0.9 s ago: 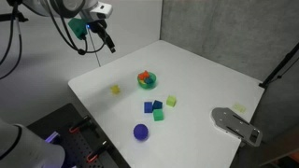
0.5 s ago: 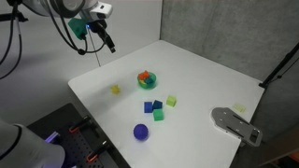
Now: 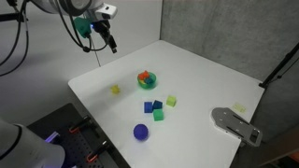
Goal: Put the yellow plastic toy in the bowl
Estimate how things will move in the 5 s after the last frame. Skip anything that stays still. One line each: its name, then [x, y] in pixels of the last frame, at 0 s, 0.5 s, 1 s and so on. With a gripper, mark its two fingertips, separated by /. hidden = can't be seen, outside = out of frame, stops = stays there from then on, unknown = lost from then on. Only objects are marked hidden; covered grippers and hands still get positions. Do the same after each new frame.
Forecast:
yellow star-shaped plastic toy: [115, 90] [115, 90] [115, 90] [115, 90] [115, 90] [115, 90] [115, 90] [115, 90] [116, 85] [121, 75] [130, 70]
gripper: [115, 53]/[109, 45] [117, 57]/[110, 49] [117, 69]/[109, 61] [115, 77]/[108, 70] [117, 84]/[110, 77] [117, 87]/[110, 80] [118, 88]/[112, 82] [116, 88]/[113, 85] [116, 84]/[116, 83] [121, 73]/[120, 72] [132, 64]/[131, 63]

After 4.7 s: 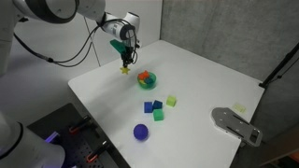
yellow star-shaped plastic toy: [125, 70] [134, 70] [143, 70] [145, 75] [143, 79] stops
gripper: [125, 68]/[124, 67] [137, 63]/[136, 62] [143, 67]/[142, 66] [145, 72]/[145, 71] [145, 75]/[144, 73] [145, 72]/[141, 66] [145, 65]/[140, 59] [143, 65]/[137, 59] [137, 66]/[130, 61] [132, 63]/[125, 57] [129, 54]/[121, 47]

